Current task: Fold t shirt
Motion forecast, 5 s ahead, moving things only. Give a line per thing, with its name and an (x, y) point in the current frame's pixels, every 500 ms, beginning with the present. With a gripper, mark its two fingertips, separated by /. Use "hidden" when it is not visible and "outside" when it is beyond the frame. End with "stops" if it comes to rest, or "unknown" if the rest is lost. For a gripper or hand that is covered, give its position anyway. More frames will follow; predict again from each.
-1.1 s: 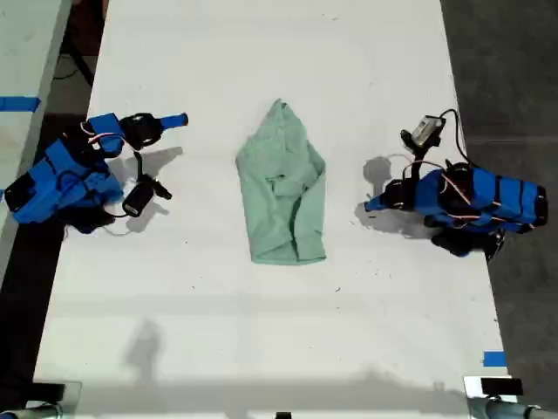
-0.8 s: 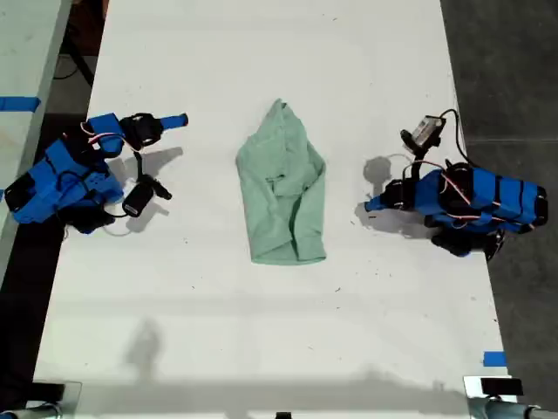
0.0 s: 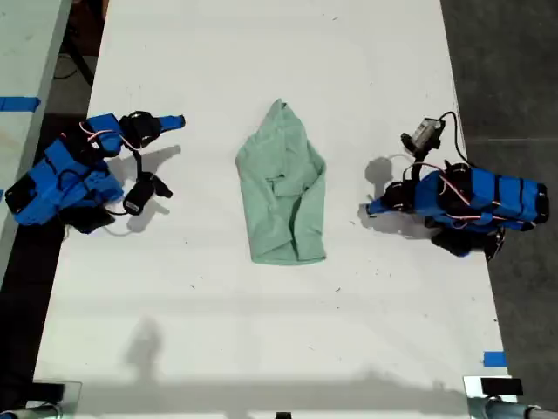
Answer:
light green t-shirt: (282, 189) (282, 189) (282, 189) (279, 188) (277, 183) (281, 166) stops
left gripper: (184, 120)/(181, 123) (248, 175)/(227, 179) (279, 247)/(258, 245) (268, 231)/(257, 230) (259, 195)/(250, 196) (238, 90)/(211, 96) (186, 47)/(176, 54) (197, 115)/(194, 117) (192, 132)/(190, 134) stops
right gripper: (366, 209)/(369, 212) (330, 228)/(350, 227) (299, 250)/(323, 245) (295, 233)/(307, 232) (292, 200)/(302, 201) (311, 113)/(342, 116) (379, 101)/(395, 106) (375, 184)/(378, 187) (364, 207)/(367, 209) (366, 203)/(369, 205) (367, 202)/(369, 204)

